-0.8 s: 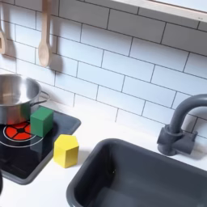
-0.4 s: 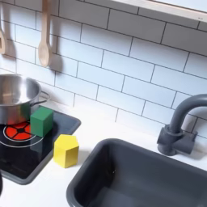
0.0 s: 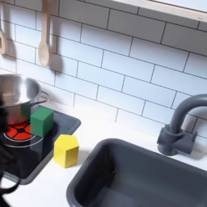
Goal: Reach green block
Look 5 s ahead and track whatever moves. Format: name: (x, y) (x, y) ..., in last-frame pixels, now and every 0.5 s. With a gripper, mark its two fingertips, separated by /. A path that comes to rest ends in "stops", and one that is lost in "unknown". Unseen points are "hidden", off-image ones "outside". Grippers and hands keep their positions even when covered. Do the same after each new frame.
black robot gripper: outside outside (0, 205)/(11, 205) (0, 189)/(15, 194) (0, 163)/(20, 173) (0, 149)/(28, 159) (0, 135)/(34, 146) (2, 123)/(37, 133) (3, 113)/(38, 122) (3, 109)/(37, 118) (5, 107)/(37, 116)

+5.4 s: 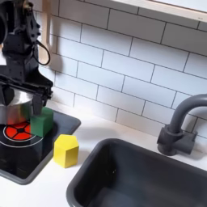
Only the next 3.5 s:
black robot gripper: (6, 105)/(37, 115) (13, 110)/(43, 119) (20, 115)/(49, 124) (24, 117)/(53, 126) (27, 120)/(56, 129) (28, 123)/(56, 132) (27, 124)/(55, 133) (26, 125)/(54, 135)

